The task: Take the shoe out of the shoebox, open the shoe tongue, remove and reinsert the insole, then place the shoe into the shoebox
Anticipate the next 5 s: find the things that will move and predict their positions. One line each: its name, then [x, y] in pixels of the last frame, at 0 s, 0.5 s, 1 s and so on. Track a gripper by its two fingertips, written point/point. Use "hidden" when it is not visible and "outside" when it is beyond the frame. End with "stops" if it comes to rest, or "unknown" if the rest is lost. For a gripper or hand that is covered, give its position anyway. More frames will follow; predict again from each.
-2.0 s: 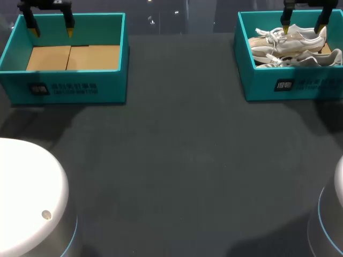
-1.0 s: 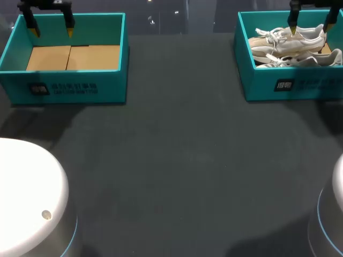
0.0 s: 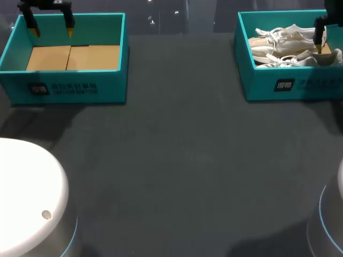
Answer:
white sneaker: [298, 67] [298, 67] [298, 67] [298, 67] [299, 67] [300, 62] [302, 46] [300, 36] [296, 36] [284, 51] [261, 75]
robot's right gripper: [319, 52]/outside [324, 58]/outside [327, 64]/outside [327, 69]/outside [331, 71]/[341, 70] [336, 68]/[340, 68] [342, 52]/outside outside outside [336, 49]/[340, 48] [312, 72]/[317, 71]

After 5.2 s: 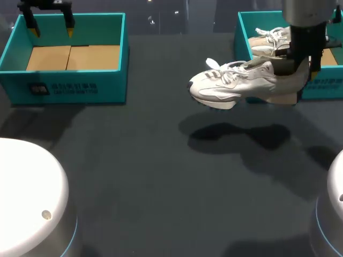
white sneaker: [250, 84] [234, 97] [221, 113] [208, 128] [195, 144] [190, 158] [185, 168] [182, 169] [181, 167] [183, 167] [180, 168]
robot's right gripper: [303, 80]/[308, 80] [287, 94]/[291, 93] [289, 97]/[294, 97] [264, 121]/[269, 121] [248, 142]/[253, 142] [242, 155]/[247, 155] [236, 164]/[241, 164] [232, 167]/[236, 167] [233, 169]/[237, 169] [234, 168]/[238, 168] [231, 168]/[235, 168]

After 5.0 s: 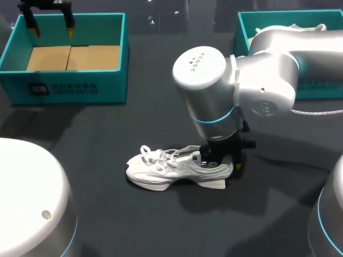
robot's right gripper: [231, 168]/[235, 168] [218, 169]/[241, 166] [222, 160]/[254, 154] [237, 152]/[267, 141] [255, 146]/[280, 133] [275, 155]/[289, 142] [276, 157]/[287, 142] [277, 157]/[286, 142] [285, 161]/[287, 142] [295, 169]/[289, 147] [293, 166]/[287, 144]

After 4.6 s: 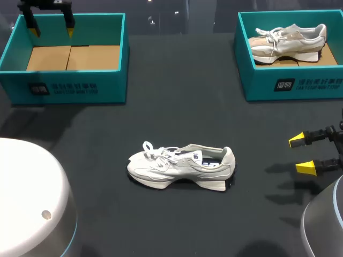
robot's right gripper: [295, 170]/[289, 147] [293, 166]/[287, 144] [292, 166]/[286, 141] [282, 176]/[277, 149] [281, 175]/[276, 148] [282, 181]/[279, 155] [278, 179]/[277, 153] [262, 178]/[264, 153] [244, 180]/[248, 155] [231, 182]/[235, 158] [220, 184]/[223, 160]

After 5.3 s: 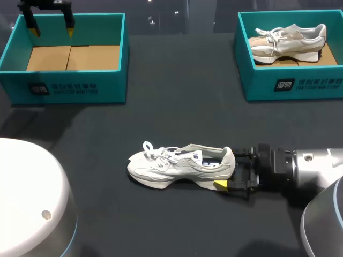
white sneaker: [182, 167] [181, 166] [185, 164] [189, 163] stops
robot's left gripper: [41, 36]/[69, 36] [41, 36]/[69, 36] [41, 36]/[69, 36] [41, 36]/[69, 36] [41, 36]/[69, 36] [45, 40]/[74, 38] [60, 54]/[90, 50] [93, 78]/[126, 78] [123, 102]/[156, 104] [132, 102]/[166, 105] [146, 113]/[180, 117]
robot's right gripper: [214, 184]/[217, 159] [209, 182]/[210, 160] [213, 179]/[213, 157] [218, 175]/[216, 154] stops

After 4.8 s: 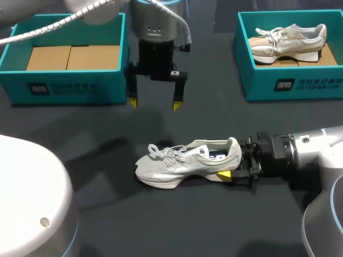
robot's left gripper: [139, 106]/[172, 108] [158, 124]/[191, 128] [176, 137]/[208, 140] [188, 145]/[217, 149] [187, 151]/[209, 155] [186, 153]/[200, 157] [192, 148]/[193, 149] [177, 141]/[178, 141] [154, 145]/[155, 145] [142, 155]/[148, 156] [134, 144]/[152, 147]

